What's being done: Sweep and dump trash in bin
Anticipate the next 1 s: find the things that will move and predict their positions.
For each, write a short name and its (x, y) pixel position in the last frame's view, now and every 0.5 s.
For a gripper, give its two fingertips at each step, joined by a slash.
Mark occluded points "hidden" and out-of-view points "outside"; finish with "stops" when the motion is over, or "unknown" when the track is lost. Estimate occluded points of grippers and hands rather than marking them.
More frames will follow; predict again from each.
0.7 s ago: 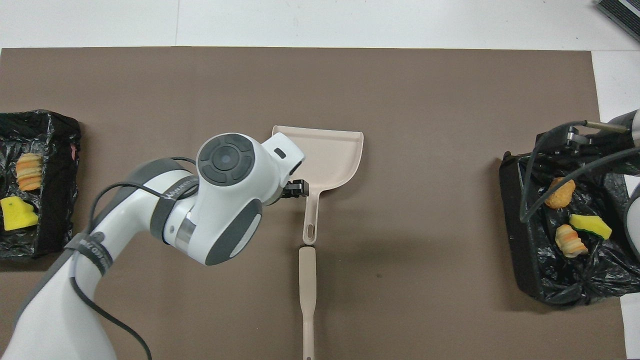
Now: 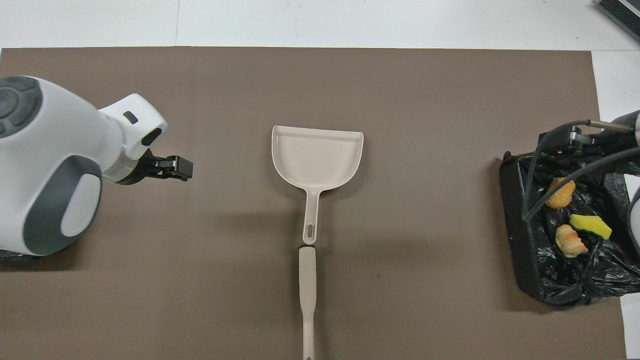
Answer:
robot's left gripper: (180, 175)/(134, 175) (130, 166)/(78, 166) (92, 177)/(32, 178)

